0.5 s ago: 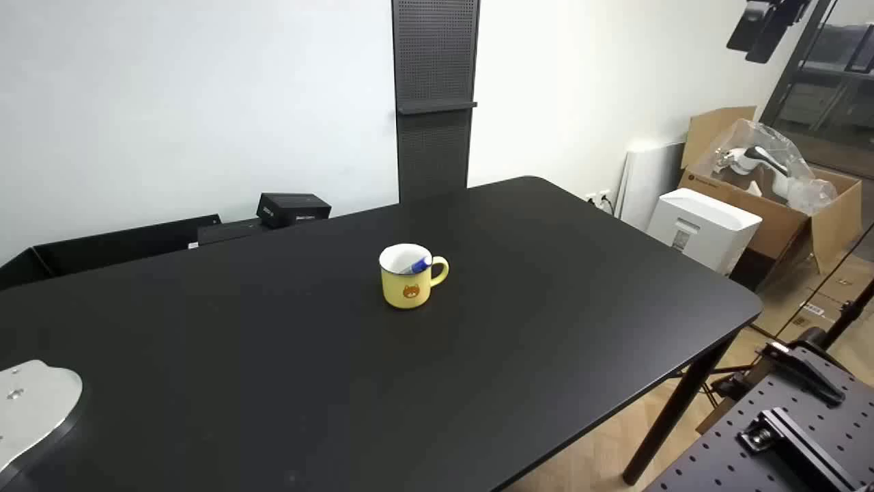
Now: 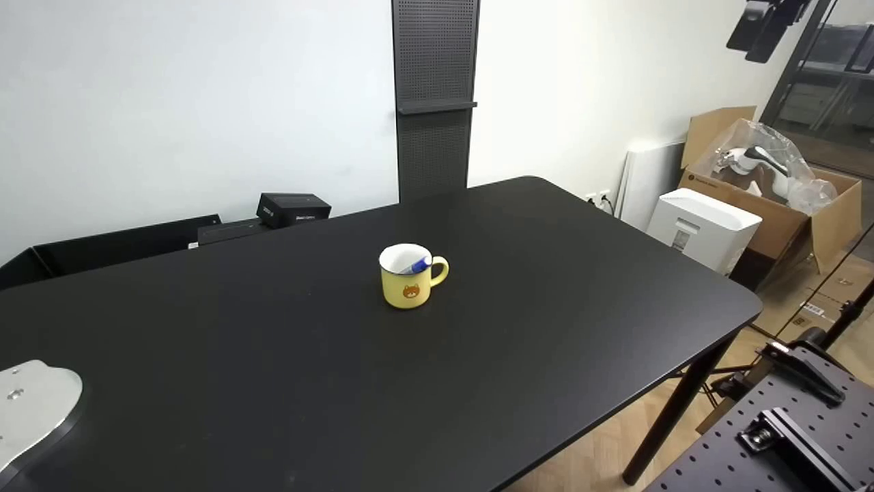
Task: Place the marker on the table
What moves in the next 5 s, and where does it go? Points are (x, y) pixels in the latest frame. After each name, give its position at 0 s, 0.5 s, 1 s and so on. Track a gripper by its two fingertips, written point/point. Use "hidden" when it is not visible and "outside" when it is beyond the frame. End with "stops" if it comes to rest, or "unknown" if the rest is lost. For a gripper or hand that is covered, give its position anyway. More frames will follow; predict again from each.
marker with blue cap: (411, 271) (411, 271) (411, 271) (411, 271) (411, 271) (411, 271) (411, 271) (411, 270) (407, 265) (397, 248) (386, 230)
gripper: (756, 58)/(739, 48) (737, 67)/(718, 61) (628, 132)/(607, 146) (550, 177)/(532, 203) (543, 171)/(520, 198) (500, 206)/(467, 231) (462, 239)/(425, 263) (438, 254)/(407, 274) (422, 257)/(410, 264) (420, 254)/(411, 258) (400, 221)/(391, 225)

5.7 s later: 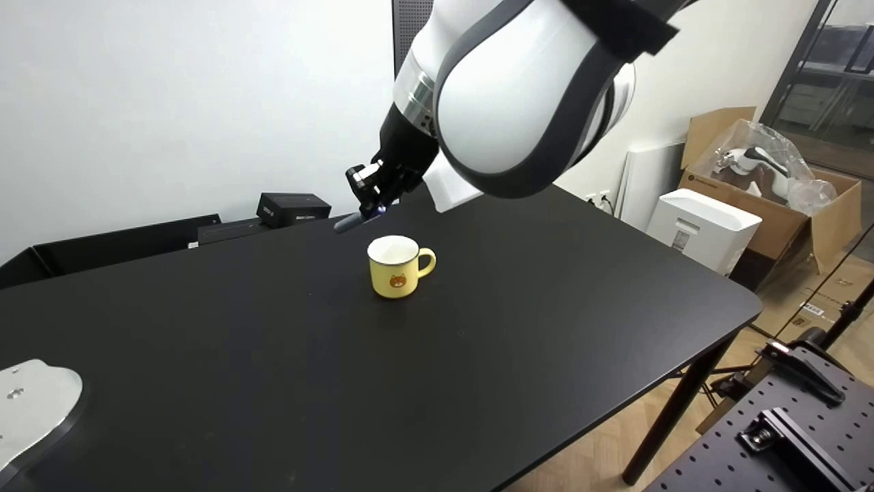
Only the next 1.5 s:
marker with blue cap: (361, 217) (348, 264) (391, 269) (447, 306)
gripper: (377, 208)/(366, 212) (365, 255)/(354, 260) (405, 254)/(395, 258) (443, 247)/(417, 256)

